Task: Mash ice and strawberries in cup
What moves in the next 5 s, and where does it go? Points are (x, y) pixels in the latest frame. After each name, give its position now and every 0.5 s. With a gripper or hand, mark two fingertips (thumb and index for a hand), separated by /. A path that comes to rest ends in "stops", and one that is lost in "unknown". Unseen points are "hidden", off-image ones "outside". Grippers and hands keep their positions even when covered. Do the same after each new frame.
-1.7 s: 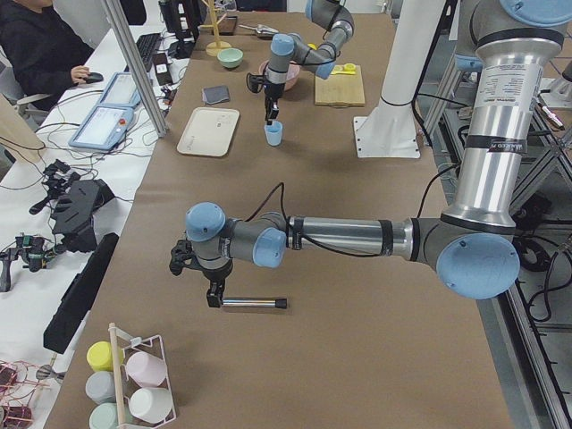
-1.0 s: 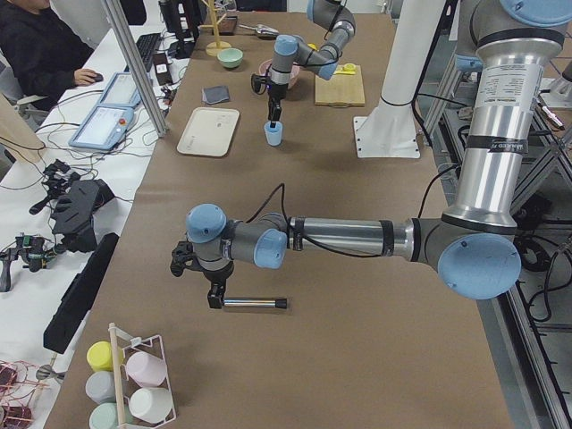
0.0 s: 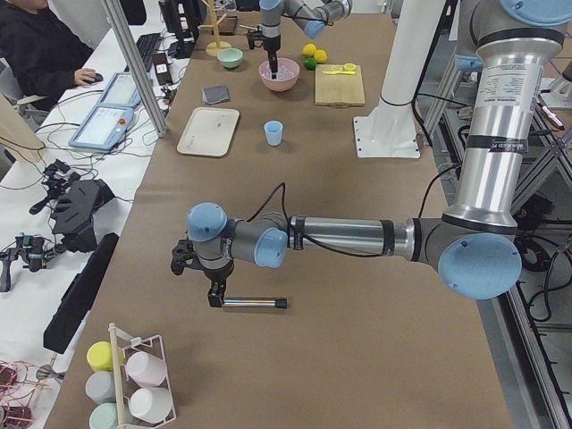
hand on the left: (92, 72)/(98, 75) (132, 46)/(138, 44) (109, 50)/(115, 50) (91, 54)/(96, 56) (109, 50)/(114, 50) (127, 45)/(133, 43) (118, 42)/(124, 41) (100, 41)/(107, 41) (115, 42)/(121, 41) (130, 43)/(136, 41) (120, 49)/(126, 48)
robot's right gripper: (274, 81)/(272, 72) (277, 73)/(275, 62) (279, 73)/(275, 62) (278, 73)/(275, 62) (284, 72)/(281, 60) (288, 74)/(285, 62) stops

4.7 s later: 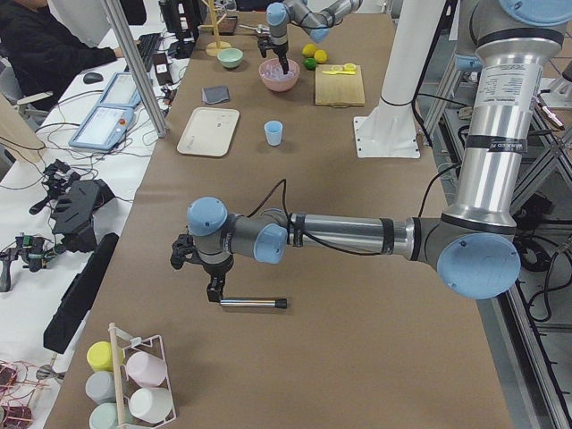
hand on the left: (136, 44)/(142, 41) (110, 52)/(116, 52) (87, 59)/(91, 61) (89, 55)/(94, 57) (91, 51)/(97, 52) (104, 47)/(111, 47) (132, 45)/(138, 44) (109, 59)/(115, 61) (92, 69)/(98, 74) stops
robot's left gripper: (219, 298)/(227, 269) (218, 296)/(226, 267) (217, 294)/(225, 266) (216, 293)/(224, 265) (216, 293)/(224, 264) (215, 292)/(224, 263) (214, 289)/(223, 261) stops

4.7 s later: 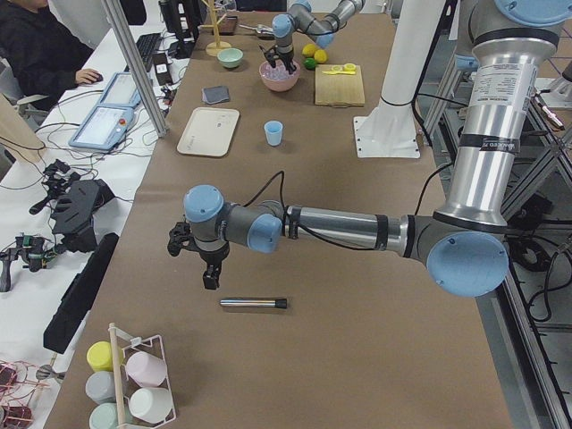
clear ice cube: hidden hidden hidden (284, 68) (281, 71) (273, 88) (266, 105) (266, 114) (270, 119) (273, 122) hidden
hand on the left: (94, 72)/(101, 75) (94, 72)/(101, 75) (93, 60)/(101, 63) (106, 45)/(112, 45) (135, 43)/(142, 42) (117, 55)/(124, 56) (99, 66)/(106, 69) (106, 62)/(112, 64) (126, 49)/(133, 49) (128, 48)/(134, 48) (105, 63)/(112, 66)
robot's right gripper: (291, 76)/(288, 72) (290, 75)/(288, 72) (287, 72)/(285, 69) (285, 69)/(283, 66) (282, 71)/(280, 68) (280, 81)/(278, 79) (268, 107)/(267, 105) (267, 118)/(265, 115) (271, 122)/(269, 119) (274, 124)/(268, 116) (271, 112)/(264, 102)

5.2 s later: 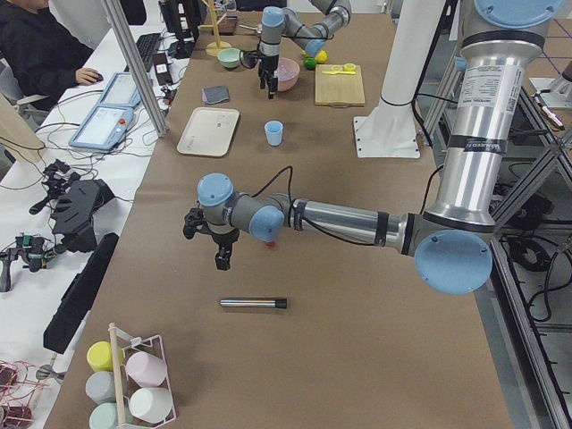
red strawberry: (270, 242) (270, 242) (270, 242) (270, 242) (270, 242) (270, 241) (265, 212) (261, 183) (258, 158) (261, 143) (265, 129)
hand on the left: (94, 71)/(101, 75) (94, 71)/(101, 75) (94, 71)/(101, 75) (94, 71)/(101, 75) (94, 71)/(101, 75) (94, 70)/(101, 75) (87, 65)/(92, 70) (79, 59)/(83, 65) (76, 56)/(79, 63) (82, 61)/(86, 67) (88, 66)/(93, 72)
robot's left gripper: (227, 267)/(234, 242) (245, 246)/(252, 224) (262, 251)/(270, 230) (267, 254)/(275, 234) (268, 250)/(274, 237) (268, 248)/(272, 242) (265, 244)/(269, 237) (259, 206)/(263, 200) (258, 154)/(262, 148) (267, 130)/(270, 125) (266, 128)/(270, 123)
robot's right gripper: (270, 101)/(263, 92) (266, 79)/(259, 70) (264, 72)/(257, 64) (264, 70)/(257, 61) (263, 48)/(255, 41) (268, 19)/(260, 11) (276, 12)/(269, 4) (281, 12)/(275, 4) stops

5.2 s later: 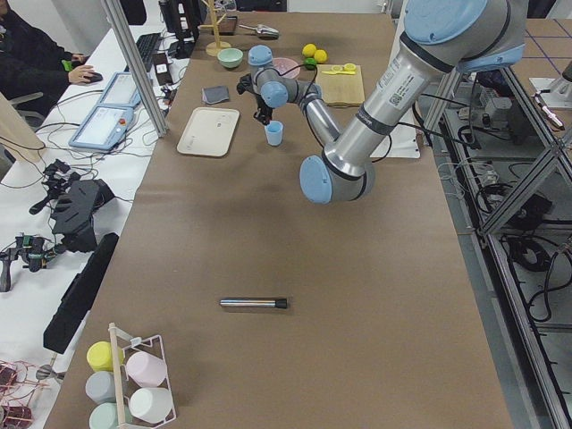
robot's left gripper: (265, 126)/(269, 121) (270, 125)/(274, 121) (270, 127)/(275, 120) (262, 137)/(271, 121) (248, 167)/(257, 150) (229, 222)/(240, 202) (214, 268)/(223, 244) (213, 287)/(221, 262) (201, 291)/(210, 265) (193, 302)/(207, 278) (188, 316)/(203, 294)

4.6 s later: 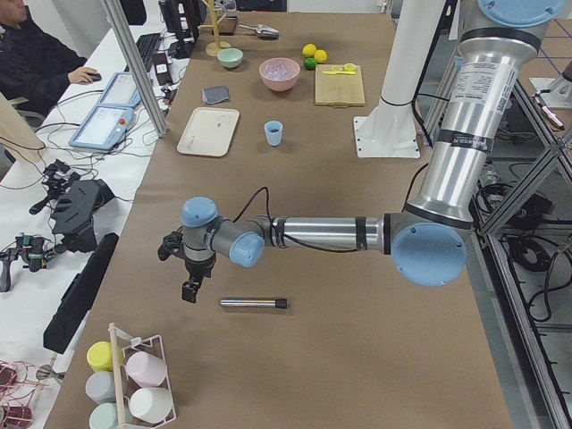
steel muddler with black tip: (254, 303) (254, 303) (254, 303) (254, 303) (254, 303) (254, 303) (254, 303) (250, 295) (239, 273) (219, 221) (203, 178)
robot's left gripper: (193, 302)/(207, 279) (187, 318)/(202, 296) (204, 324)/(213, 298) (214, 316)/(219, 290) (220, 310)/(224, 286) (223, 310)/(226, 292) (228, 311)/(231, 295) (232, 308)/(234, 298) (223, 285)/(226, 278) (193, 221)/(196, 214) (191, 155)/(195, 150)

